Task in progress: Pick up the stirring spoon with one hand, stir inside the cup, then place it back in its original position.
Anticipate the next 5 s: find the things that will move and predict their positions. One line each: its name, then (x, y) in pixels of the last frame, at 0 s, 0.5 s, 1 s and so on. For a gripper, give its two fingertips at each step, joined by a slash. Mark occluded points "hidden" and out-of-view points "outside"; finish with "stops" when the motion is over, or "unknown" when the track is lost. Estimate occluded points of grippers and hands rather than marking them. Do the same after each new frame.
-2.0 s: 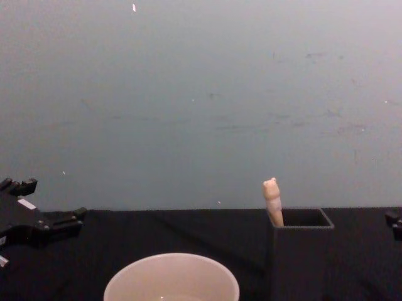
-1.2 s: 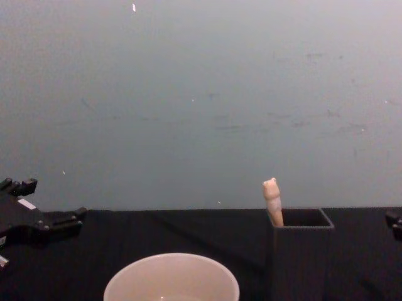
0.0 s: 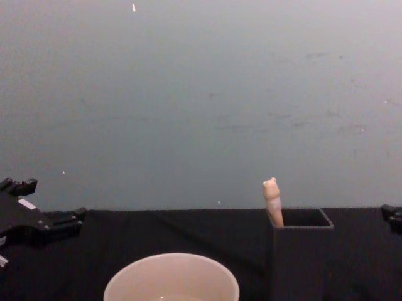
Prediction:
metal spoon with peach handle: (281, 247) (281, 247) (281, 247) (281, 247) (281, 247) (281, 247) (281, 247) (281, 247) (282, 247) (283, 245) (287, 208)
robot's right gripper: (390, 212)/outside (363, 193)/outside (315, 194)/(356, 170) (267, 201)/(310, 178) (251, 206)/(296, 187) (245, 207)/(289, 188) (243, 208)/(287, 189) (247, 206)/(282, 190) (259, 201)/(272, 195) (261, 200)/(272, 195) (271, 160)/(282, 157)

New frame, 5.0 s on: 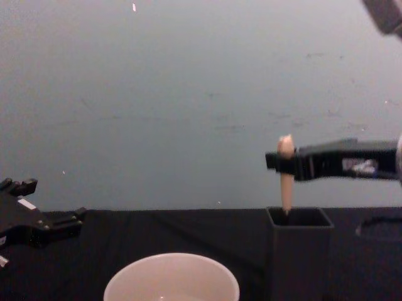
metal spoon with peach handle: (287, 208) (291, 158) (282, 128) (257, 128) (216, 152) (207, 182) (197, 212) (188, 237) (179, 238) (182, 240) (185, 246)
robot's right gripper: (271, 160)/(282, 157) (278, 108)/(289, 106) (275, 77)/(286, 75) (250, 67)/(261, 66) (199, 98)/(211, 97) (184, 128)/(197, 125) (177, 164)/(190, 159) (176, 186)/(188, 181) (166, 191)/(178, 186) (167, 192)/(179, 186) (182, 198)/(194, 192)

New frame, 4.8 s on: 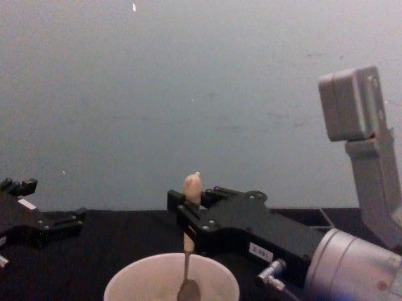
metal spoon with peach handle: (190, 243) (179, 251) (169, 258) (162, 261) (170, 245) (187, 240) (193, 254) (182, 258) (165, 251) (165, 243) (184, 240)
robot's right gripper: (175, 196)/(188, 190) (187, 205)/(199, 199) (168, 213)/(181, 205) (143, 211)/(156, 204) (149, 197)/(161, 190) (172, 192)/(185, 186) (184, 203)/(196, 197) (157, 219)/(171, 211) (135, 210)/(149, 203) (149, 195)/(162, 189) (171, 196)/(183, 190)

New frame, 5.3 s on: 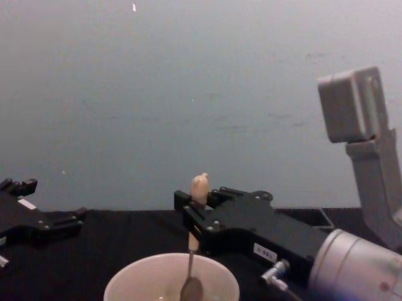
metal spoon with peach handle: (194, 241) (186, 271) (176, 292) (161, 275) (169, 248) (185, 217) (202, 186) (234, 149) (291, 103) (306, 139) (301, 168)
robot's right gripper: (182, 197)/(195, 191) (186, 223)/(199, 215) (162, 244)/(176, 235) (143, 225)/(157, 217) (154, 205)/(167, 199) (169, 202)/(182, 196) (180, 162)/(193, 158) (224, 75)/(237, 73) (281, 47)/(294, 45) (292, 84)/(305, 82) (287, 117)/(300, 114)

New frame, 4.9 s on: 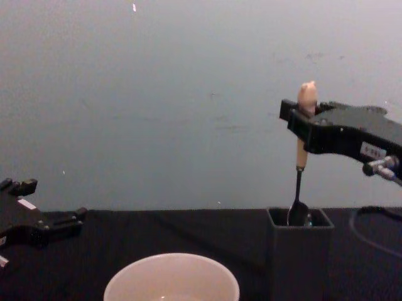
metal spoon with peach handle: (301, 159) (301, 202) (302, 228) (295, 239) (287, 244) (281, 246) stops
robot's right gripper: (288, 107)/(301, 105) (287, 151)/(299, 148) (290, 178)/(302, 175) (288, 181)/(302, 177) (274, 182)/(313, 173) (268, 184)/(321, 171) (278, 141)/(331, 134) (336, 124)/(390, 121) (335, 205)/(386, 196) (336, 221)/(388, 211) (336, 219)/(388, 209)

